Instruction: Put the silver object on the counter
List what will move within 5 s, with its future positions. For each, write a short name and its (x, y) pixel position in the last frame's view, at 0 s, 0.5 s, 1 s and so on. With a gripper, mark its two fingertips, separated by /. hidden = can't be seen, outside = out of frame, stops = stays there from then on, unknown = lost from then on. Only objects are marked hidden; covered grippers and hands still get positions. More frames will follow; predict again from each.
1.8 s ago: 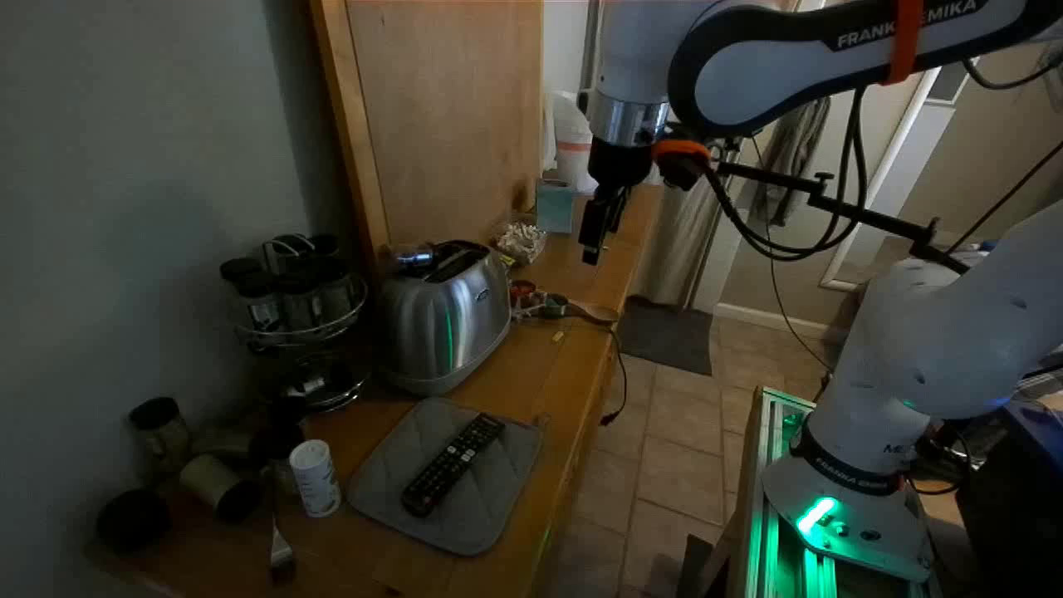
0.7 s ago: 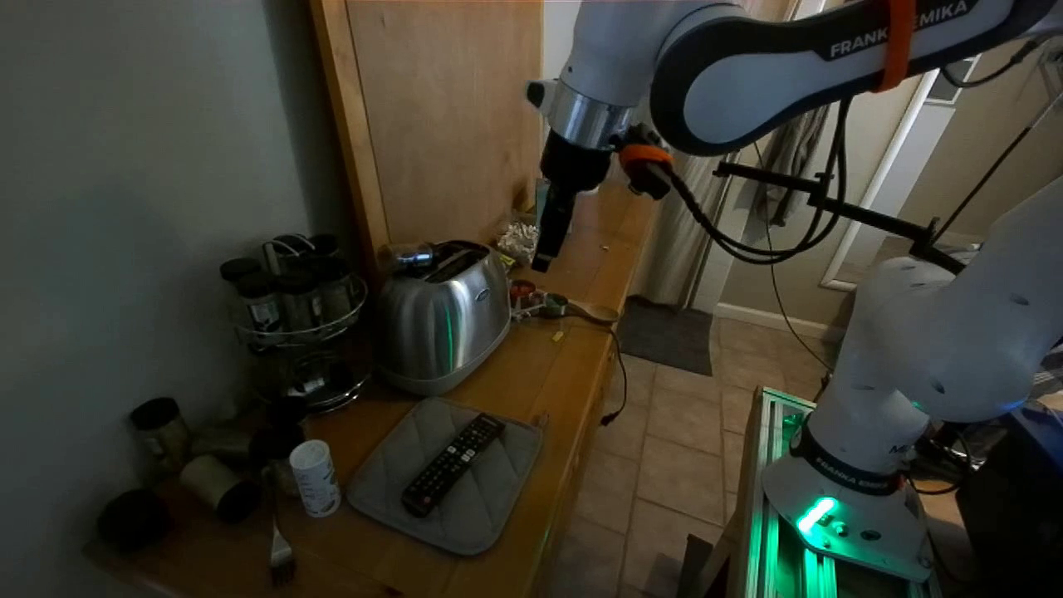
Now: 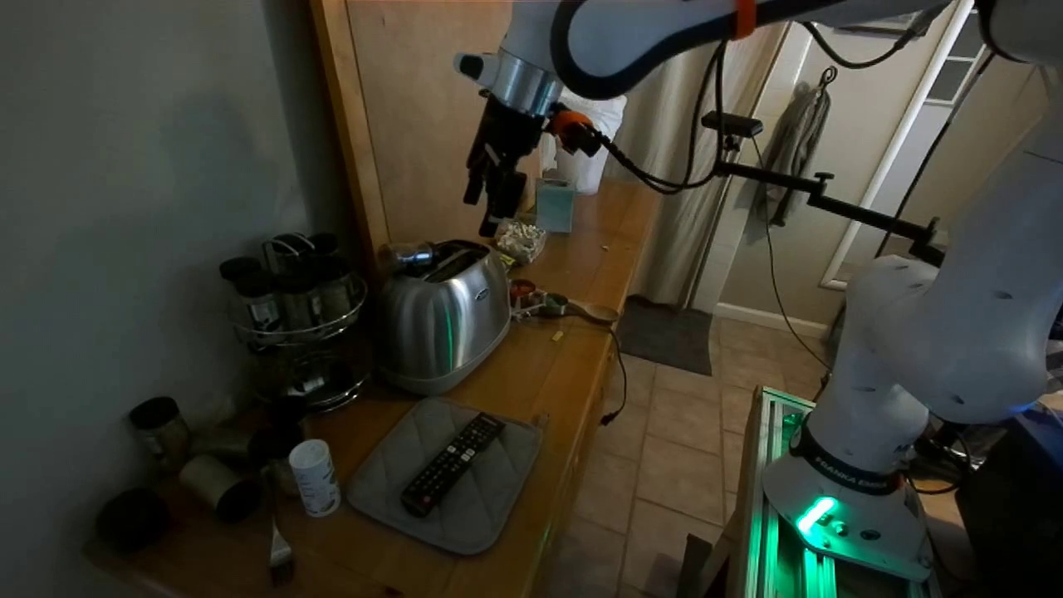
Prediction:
silver spice jar: (412, 257) (412, 257) (412, 257) (412, 257) (412, 257) (412, 257) (412, 257) (412, 257) (410, 256) (421, 233) (441, 196)
gripper: (471, 204)/(485, 235) (457, 206)/(476, 235) (456, 207)/(476, 236) (444, 223)/(470, 255) (428, 213)/(463, 246) (416, 224)/(454, 253) (401, 229)/(439, 258) (396, 236)/(433, 264) (401, 244)/(421, 259) (402, 242)/(421, 257) (425, 197)/(447, 210)

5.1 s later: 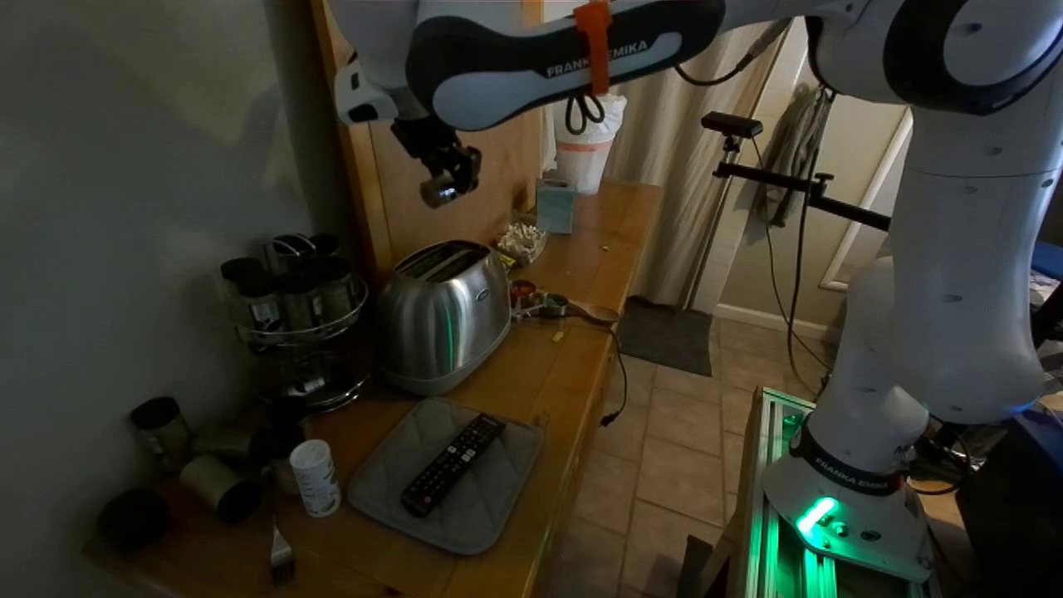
silver spice jar: (447, 186) (498, 183) (551, 233) (565, 235) (578, 237) (578, 240) (577, 242) (576, 255) (574, 270) (568, 276) (562, 277)
gripper: (439, 175)/(462, 187) (493, 171)/(515, 179) (543, 225)/(563, 230) (574, 228)/(588, 237) (575, 227)/(588, 237) (568, 246)/(574, 258) (573, 236)/(575, 248) (579, 242)/(581, 254) (575, 263)/(577, 274) (569, 269)/(571, 280) (562, 268)/(564, 279)

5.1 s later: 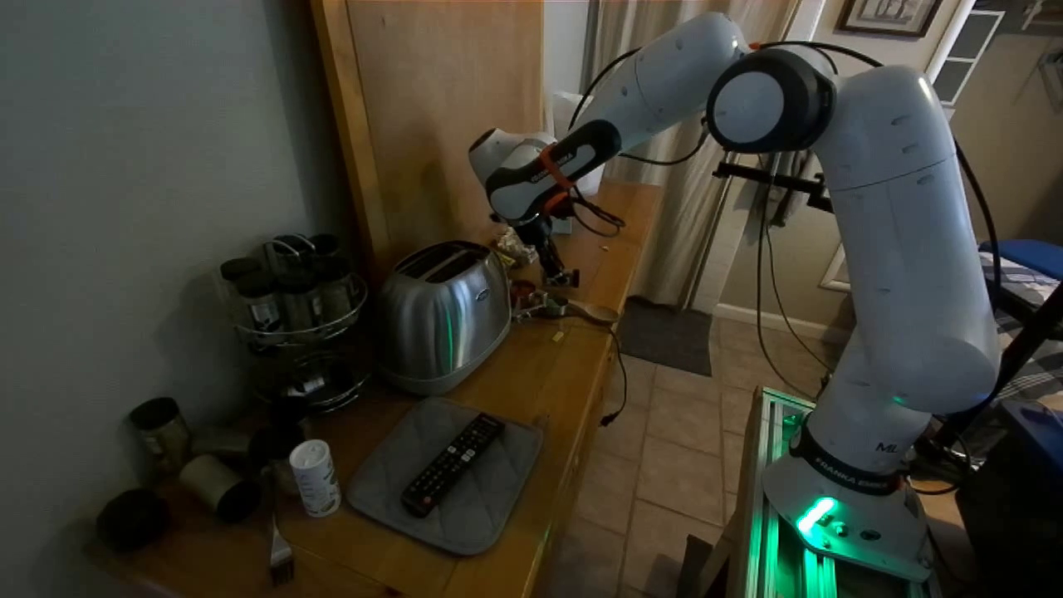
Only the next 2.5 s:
gripper: (562, 269)/(564, 280) (559, 268)/(562, 283) (556, 249)/(559, 270) (569, 218)/(570, 236) (585, 216)/(588, 231) unknown

